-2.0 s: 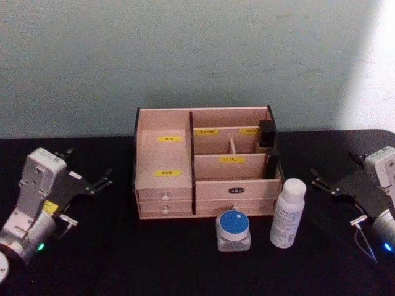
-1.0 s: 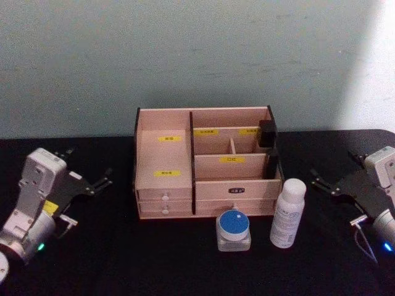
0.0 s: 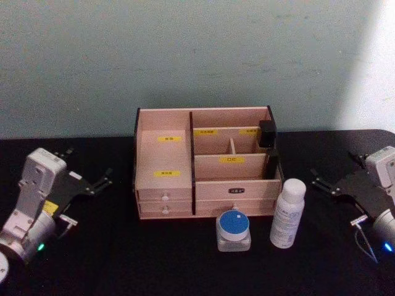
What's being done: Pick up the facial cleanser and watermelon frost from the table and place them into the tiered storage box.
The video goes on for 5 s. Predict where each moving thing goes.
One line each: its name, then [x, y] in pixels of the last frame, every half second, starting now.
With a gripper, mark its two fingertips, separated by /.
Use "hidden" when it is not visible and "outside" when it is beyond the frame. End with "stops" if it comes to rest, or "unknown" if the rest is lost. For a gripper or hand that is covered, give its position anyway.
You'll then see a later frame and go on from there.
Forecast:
white cleanser bottle: [288, 213] [288, 213] [288, 213] [288, 213] [288, 213] [288, 213] [288, 213] [288, 213] [288, 213] [289, 213] [280, 185]
robot's right gripper: [315, 170]/[351, 150] [321, 188]/[356, 168] [322, 221]/[354, 197] [309, 238]/[337, 211] [289, 237]/[316, 212] [278, 227]/[305, 202] [273, 218]/[300, 195] [272, 215]/[300, 192] [275, 213]/[297, 194] [277, 210]/[294, 197] [286, 198]/[302, 184]

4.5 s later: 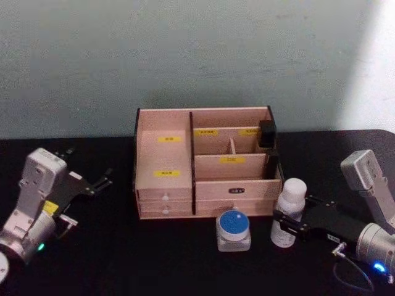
white cleanser bottle: [289, 213] [280, 185] [271, 157] [259, 133] [239, 122] [229, 117] [225, 115] [223, 117] [221, 121] [220, 128] [222, 134]
robot's right gripper: [277, 210]/[294, 197] [286, 198]/[302, 184] [274, 157]/[291, 142] [246, 127]/[263, 115] [224, 116]/[241, 104] [217, 112]/[234, 101] [213, 111]/[230, 100] [212, 112]/[229, 102] [210, 117]/[226, 107] [209, 125]/[226, 114] [211, 131]/[227, 119]

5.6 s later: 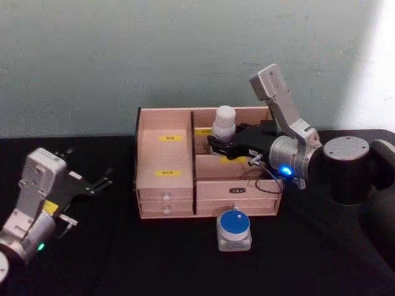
robot's right gripper: [212, 136]/[228, 125] [212, 137]/[229, 125] [208, 140]/[235, 122] [208, 140]/[235, 121] [218, 147]/[246, 126] [238, 195]/[260, 167] [239, 227]/[258, 195] [234, 234]/[252, 203] [230, 234]/[247, 204] [224, 234]/[242, 204] [223, 234]/[241, 204]

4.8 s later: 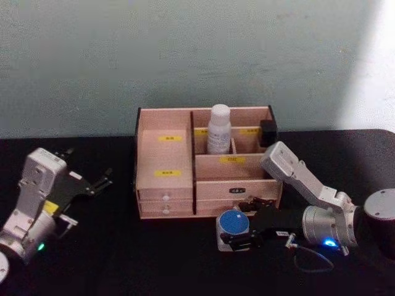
clear jar with blue lid: [233, 231] [234, 231] [234, 230] [236, 227] [230, 208] [212, 181] [190, 161] [178, 155] [171, 155] [168, 156] [167, 158]
robot's right gripper: [223, 235]/[241, 205] [224, 234]/[241, 204] [225, 230]/[238, 208] [228, 229]/[240, 207] [225, 213]/[237, 190] [204, 179]/[218, 158] [179, 156]/[194, 136] [162, 148]/[177, 129] [159, 150]/[174, 133] [159, 150]/[174, 133] [157, 154]/[178, 130]

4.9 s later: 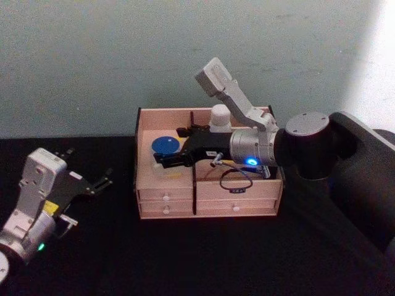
robot's right gripper: [157, 154]/[178, 130] [157, 153]/[178, 129] [164, 138]/[187, 114] [201, 144]/[226, 119] [247, 130]/[277, 111] [280, 112]/[316, 99] [289, 123]/[326, 114] [290, 131]/[328, 124] stops

